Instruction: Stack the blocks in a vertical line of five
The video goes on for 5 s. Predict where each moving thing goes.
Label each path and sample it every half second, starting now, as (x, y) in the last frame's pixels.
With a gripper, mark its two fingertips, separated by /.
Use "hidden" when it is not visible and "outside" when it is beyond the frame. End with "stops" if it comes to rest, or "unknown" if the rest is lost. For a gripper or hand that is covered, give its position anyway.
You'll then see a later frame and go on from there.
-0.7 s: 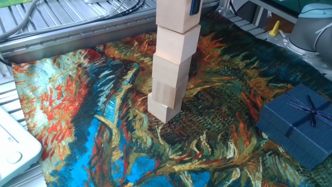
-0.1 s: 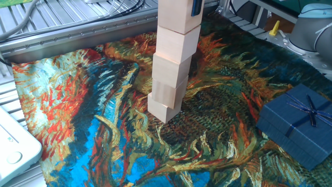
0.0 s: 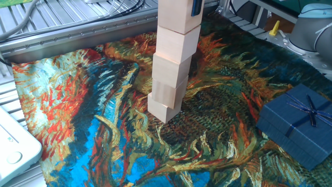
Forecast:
gripper: (185, 10)/(175, 7) (186, 12)/(176, 9) (191, 12)/(171, 6) (198, 14)/(168, 6) (206, 16)/(164, 7) (201, 13)/(159, 4) outside outside outside (85, 2)/(83, 0) (90, 13)/(89, 12)

